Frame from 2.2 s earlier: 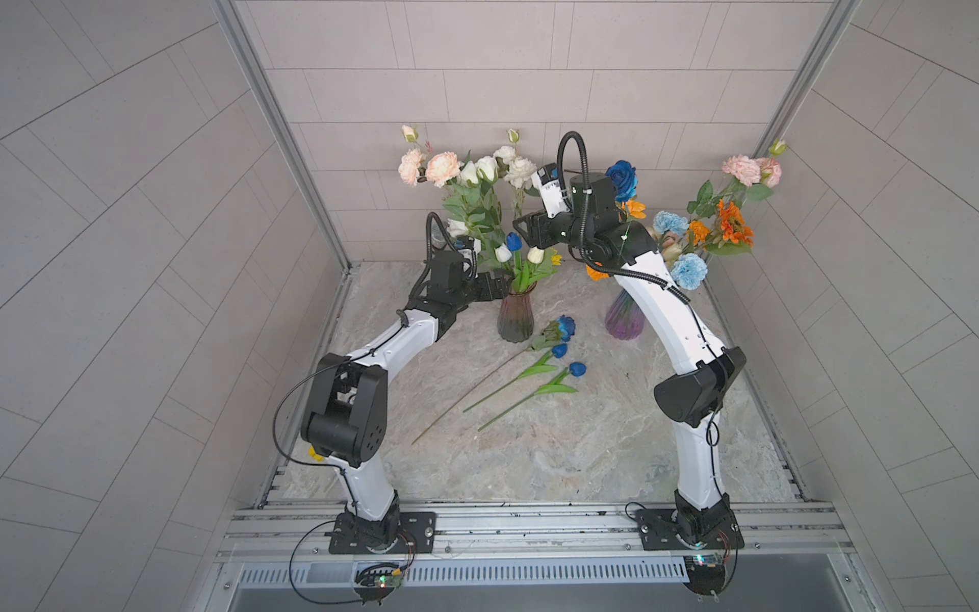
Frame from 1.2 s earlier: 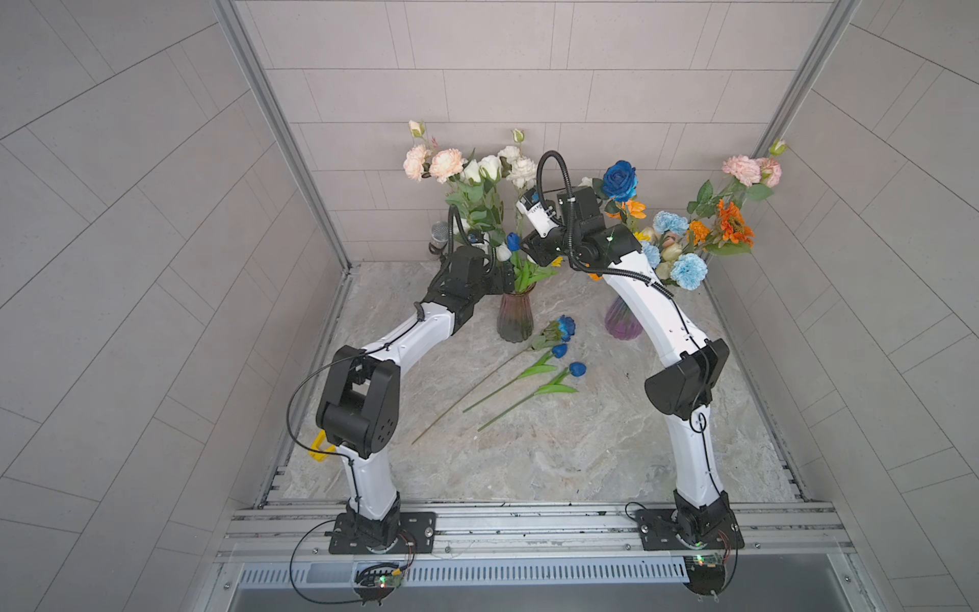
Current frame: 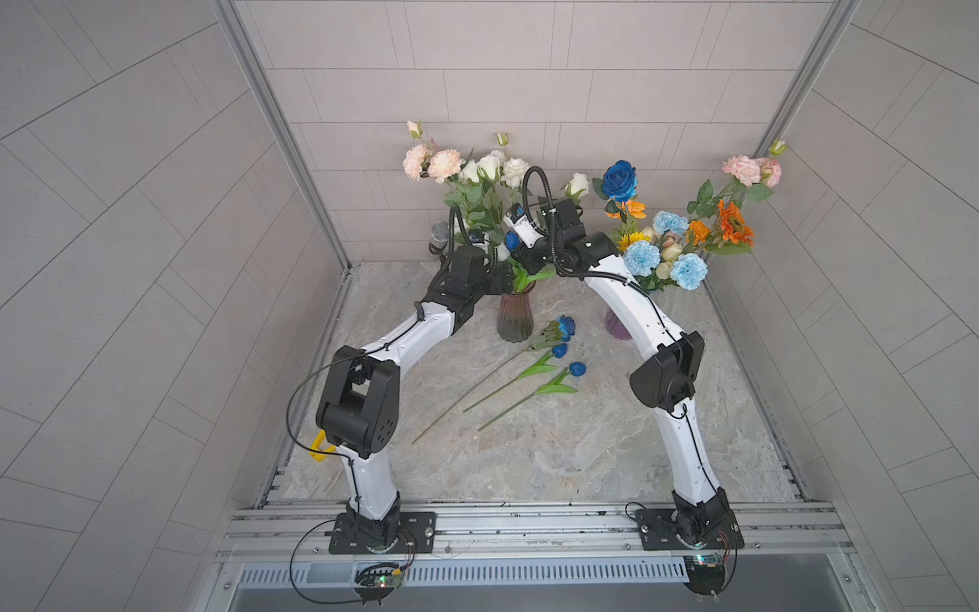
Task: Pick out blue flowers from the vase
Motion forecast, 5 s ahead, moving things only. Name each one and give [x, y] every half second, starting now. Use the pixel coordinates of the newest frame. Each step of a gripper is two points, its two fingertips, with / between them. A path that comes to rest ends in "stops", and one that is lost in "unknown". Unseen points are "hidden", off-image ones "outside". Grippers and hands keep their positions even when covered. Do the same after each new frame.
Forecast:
right gripper: [512, 256]/[517, 260] [513, 244]/[518, 249] [514, 232]/[518, 238] [512, 230]/[518, 239] [508, 241]/[516, 252] [511, 238]/[517, 251] [508, 240]/[514, 253] [502, 249]/[508, 261] stops

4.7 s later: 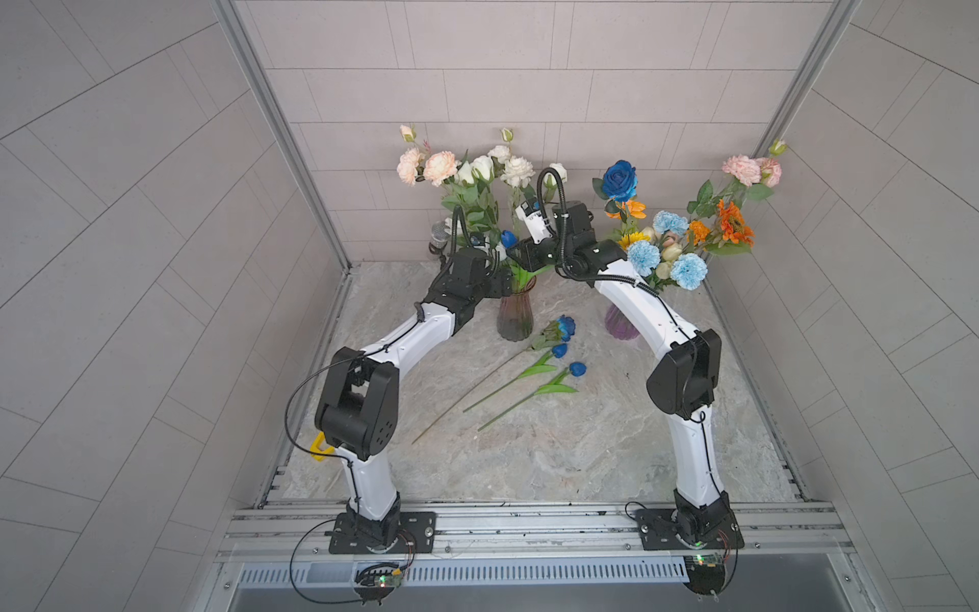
blue tulip: [514, 274] [515, 273] [517, 271] [519, 264] [520, 254] [528, 234] [560, 228] [562, 278] [546, 321] [531, 364] [517, 378]
left gripper: [509, 277]/[517, 285] [509, 277]/[517, 285] [509, 277]/[517, 285] [509, 277]/[517, 285] [509, 277]/[517, 285] [507, 276]/[516, 285] [498, 268]/[511, 276] [484, 260]/[500, 265] [474, 273]/[493, 278] [465, 286]/[486, 291] [465, 291]/[486, 295]
right gripper: [506, 249]/[512, 259] [509, 249]/[512, 256] [511, 248]/[514, 253] [512, 238]/[516, 242] [512, 223]/[516, 228] [526, 198]/[529, 204] [567, 190]/[570, 196] [577, 245]/[580, 252] [568, 294]/[568, 300] [558, 343]/[557, 349] [541, 344]/[541, 356]

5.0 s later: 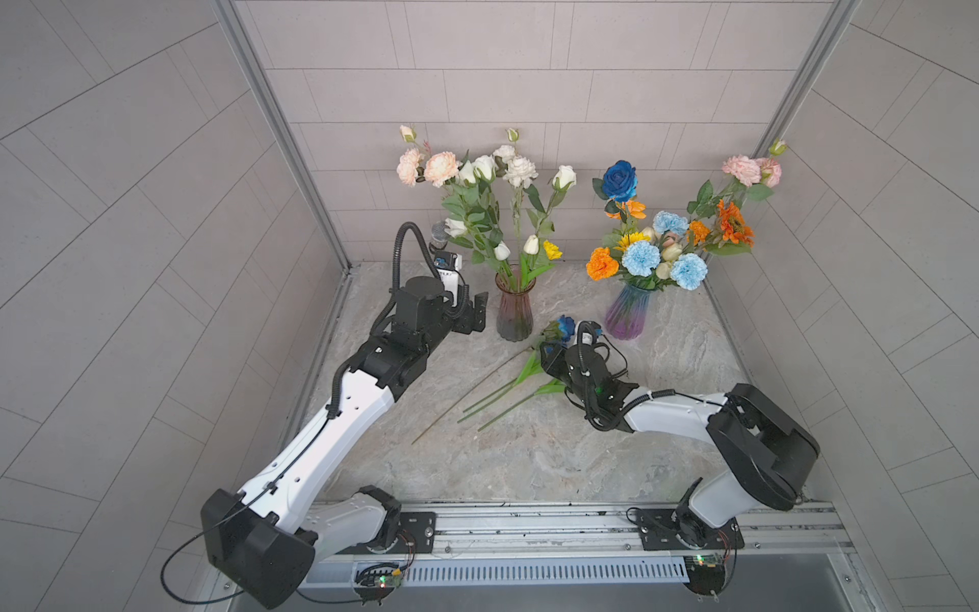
left gripper: [465, 291]/[486, 295] [479, 288]/[499, 294] [500, 275]/[519, 282] [512, 269]/[529, 277] [516, 265]/[532, 272] [520, 259]/[537, 266] [541, 238]/[557, 245] [552, 239]/[569, 245] [555, 237]/[572, 243] [559, 238]/[576, 244] [573, 233]/[590, 240]
right gripper: [541, 344]/[541, 356] [571, 334]/[566, 355] [621, 340]/[618, 363] [620, 341]/[633, 347] [615, 332]/[638, 330] [621, 311]/[646, 309] [622, 304]/[647, 303] [621, 300]/[645, 300] [623, 300]/[644, 300] [624, 301]/[645, 301] [628, 306]/[650, 306]

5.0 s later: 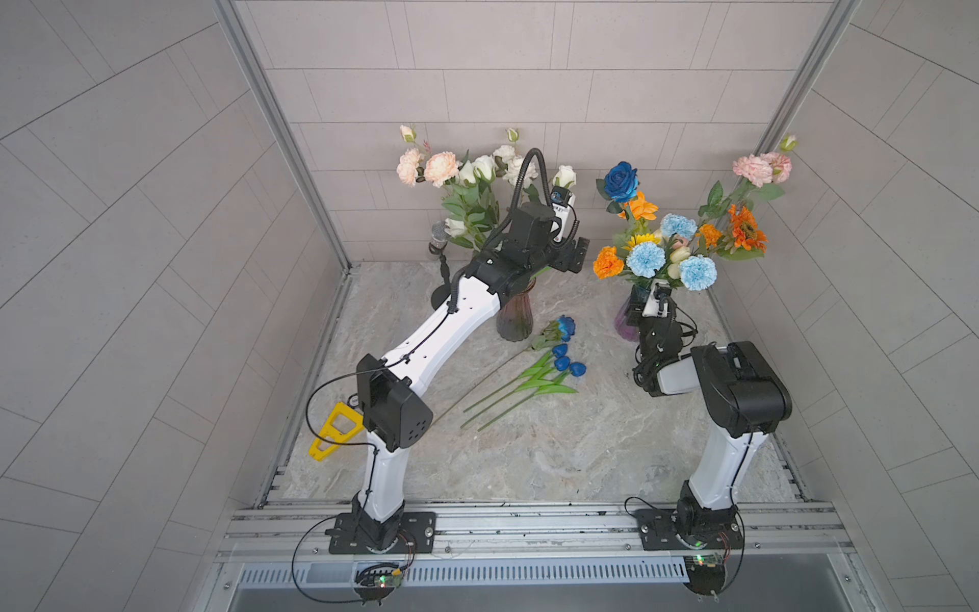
dark blue rose: [629, 242] [625, 242] [617, 242] [612, 241] [611, 238] [607, 239] [605, 233] [609, 218] [613, 207] [611, 188] [612, 195]
light blue carnation: [639, 283] [638, 283] [631, 284] [624, 286] [623, 288] [622, 288] [621, 288] [615, 286] [612, 285] [606, 283] [617, 289]
purple glass vase: [635, 312] [631, 313] [623, 314] [618, 314] stops
left gripper: [572, 234]/[589, 240] [590, 224]/[607, 230] [605, 226]/[621, 234] [609, 223]/[625, 231] [610, 221]/[624, 228] [611, 217]/[623, 222] [611, 215]/[617, 218] [615, 205]/[621, 208] [618, 200]/[624, 203] [614, 187]/[620, 190] [615, 191]/[621, 195]
right gripper: [629, 306]/[650, 306] [625, 307]/[646, 307] [618, 309]/[639, 309] [613, 309]/[634, 309] stops

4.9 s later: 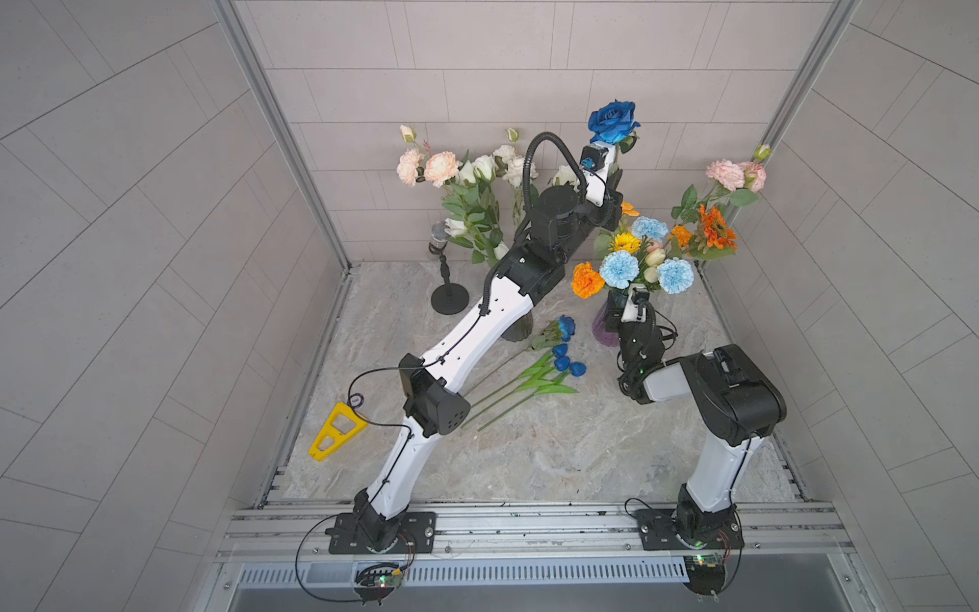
dark blue rose: [612, 194] [613, 196] [613, 190] [610, 184] [602, 179] [593, 173] [563, 167] [476, 152] [457, 234] [471, 346] [486, 378]
left gripper: [615, 191]/[621, 194] [618, 193]/[624, 196] [616, 189]/[622, 192] [613, 185]/[619, 188] [607, 182]/[613, 185] [601, 179]/[607, 182] [576, 173]/[583, 176] [499, 135]/[509, 137] [487, 218]/[497, 221] [511, 329]/[518, 333] [528, 359]/[534, 363]

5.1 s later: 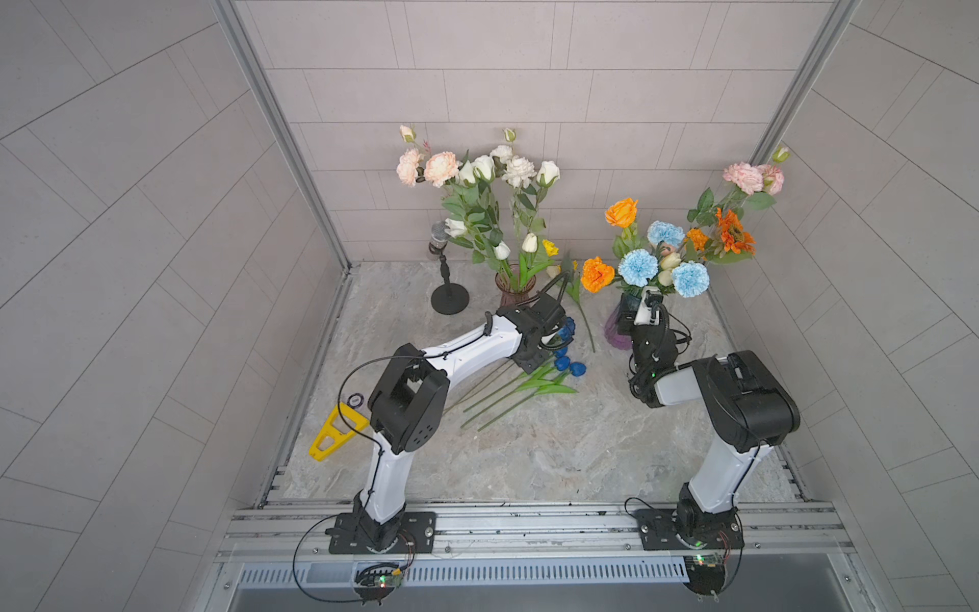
light blue carnation: [632, 289] [632, 289] [632, 289] [632, 289] [634, 289] [636, 287] [640, 283] [644, 274] [626, 257] [574, 235] [524, 283]
left gripper: [531, 361]/[537, 366] [528, 360]/[541, 367] [538, 332]/[553, 342] [593, 314]/[603, 329] [627, 308]/[637, 324] [632, 301]/[645, 313] [636, 291]/[646, 298] [641, 280]/[647, 285] [624, 260]/[631, 265] [578, 234]/[586, 239] [532, 280]/[539, 285]

